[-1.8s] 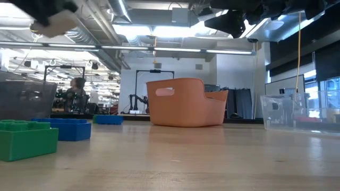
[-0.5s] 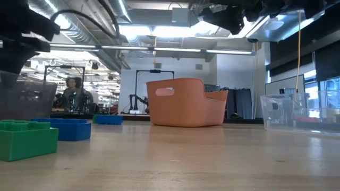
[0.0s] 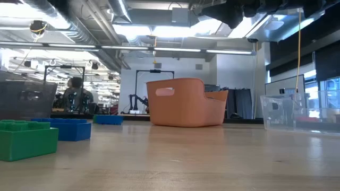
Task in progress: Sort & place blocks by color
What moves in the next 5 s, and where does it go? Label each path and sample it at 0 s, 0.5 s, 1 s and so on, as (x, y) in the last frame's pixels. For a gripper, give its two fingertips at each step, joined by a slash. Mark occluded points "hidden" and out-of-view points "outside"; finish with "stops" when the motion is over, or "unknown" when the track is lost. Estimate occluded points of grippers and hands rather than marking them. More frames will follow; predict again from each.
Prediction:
blue toy brick: (109, 120) (109, 120) (109, 120) (109, 120) (109, 120) (109, 120) (109, 120) (109, 120) (113, 106) (118, 84) (124, 62)
robot's left gripper: (74, 18)/(55, 3) (117, 21)/(112, 11) (124, 31)/(121, 20) (125, 11)/outside (124, 18)/(121, 9) (123, 36)/(122, 31) (118, 87)/(113, 88) (123, 111)/(117, 113) (118, 121)/(113, 123) (103, 122)/(100, 124) (129, 64)/(127, 62)
robot's right gripper: outside/(202, 11) outside/(202, 11) outside/(202, 8) outside/(202, 10) outside/(203, 18) (205, 3)/(203, 20) (205, 8)/(204, 23) stops

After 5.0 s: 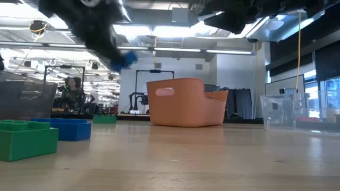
blue toy brick: (124, 62) (138, 53) (161, 52) (172, 62) (173, 60) (173, 63) (172, 64) (177, 56) (189, 63) (199, 83) hidden
robot's left gripper: (129, 64)/(127, 62) (143, 57)/(143, 56) (167, 55)/(167, 55) (175, 63)/(177, 65) (176, 62)/(178, 64) (176, 63)/(178, 65) (175, 62)/(178, 65) (168, 37)/(170, 37) outside (140, 7)/outside (139, 12)/(138, 4)
robot's right gripper: (205, 7)/(204, 22) (199, 18)/(202, 39) (183, 31)/(188, 54) (178, 42)/(184, 65) (175, 46)/(181, 66) (177, 51)/(180, 60) (178, 54)/(180, 62) (181, 44)/(183, 51) (194, 46)/(197, 50) (197, 86)/(201, 88) (198, 92)/(202, 93)

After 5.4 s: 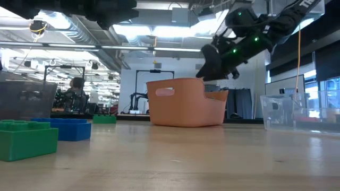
blue toy brick: (62, 129) (62, 129) (62, 129) (62, 129) (62, 129) (62, 129) (62, 129) (64, 128) (71, 125) (91, 107) (129, 69)
robot's left gripper: (139, 12)/(138, 4) (139, 13)/(137, 3) (139, 13)/(137, 3) outside (103, 53)/(89, 39) (92, 109)/(76, 108) (90, 108)/(71, 108) (83, 129)/(61, 134) (79, 137)/(55, 145) (106, 95)/(101, 97) (169, 16)/(169, 14)
robot's right gripper: (196, 76)/(203, 80) (210, 23)/(210, 36) outside/(221, 7) outside/(221, 6) outside/(221, 8) outside/(221, 7) outside/(221, 9) outside/(221, 10) stops

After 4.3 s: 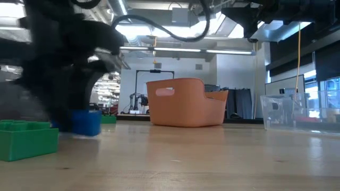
blue toy brick: (76, 123) (114, 84) (151, 46) (159, 37) (152, 33) (144, 29) (144, 31) (144, 28) (143, 30) (143, 33) (143, 33)
robot's left gripper: (84, 125)/(72, 130) (155, 39)/(154, 39) (163, 36)/(164, 34) (163, 38)/(164, 35) (159, 30)/(160, 27) (148, 28)/(149, 26) (148, 31)/(148, 28) (148, 28)/(148, 25) (147, 30)/(147, 27) stops
robot's right gripper: outside/(221, 11) outside/(221, 11) outside/(221, 13) (227, 0)/(220, 15) (227, 1)/(220, 16) (227, 1)/(220, 17) (226, 2)/(220, 18) (226, 2)/(220, 18) (226, 2)/(220, 18) (225, 4)/(220, 20) (221, 13)/(217, 27)

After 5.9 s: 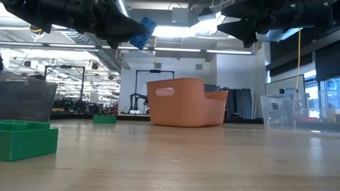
blue toy brick: (143, 33) (144, 33) (144, 33) (144, 34) (142, 30) (138, 25) (139, 30) (138, 32) stops
robot's right gripper: (220, 13)/(216, 27) (220, 13)/(216, 27) (220, 13)/(216, 27) (220, 13)/(216, 26) (220, 10)/(216, 24) (220, 10)/(216, 24) (220, 10)/(216, 24) (232, 9)/(225, 25) (233, 16)/(229, 32) (200, 48)/(204, 58) (185, 71)/(185, 71)

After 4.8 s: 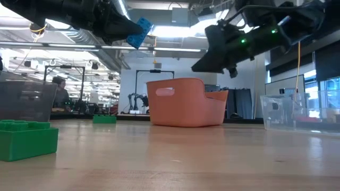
orange plastic basket: (186, 103) (190, 102) (205, 103) (213, 104) (210, 104) (210, 104) (210, 104) (210, 104) (210, 104) (207, 104) (197, 103)
robot's right gripper: (191, 69)/(192, 69) (183, 79)/(183, 79) (184, 82)/(184, 82) (183, 77)/(183, 77) (184, 69)/(184, 69) (199, 65)/(199, 65) (219, 75)/(219, 75) (225, 88)/(225, 88) (232, 75)/(232, 75) (245, 90)/(245, 90) (229, 80)/(229, 80)

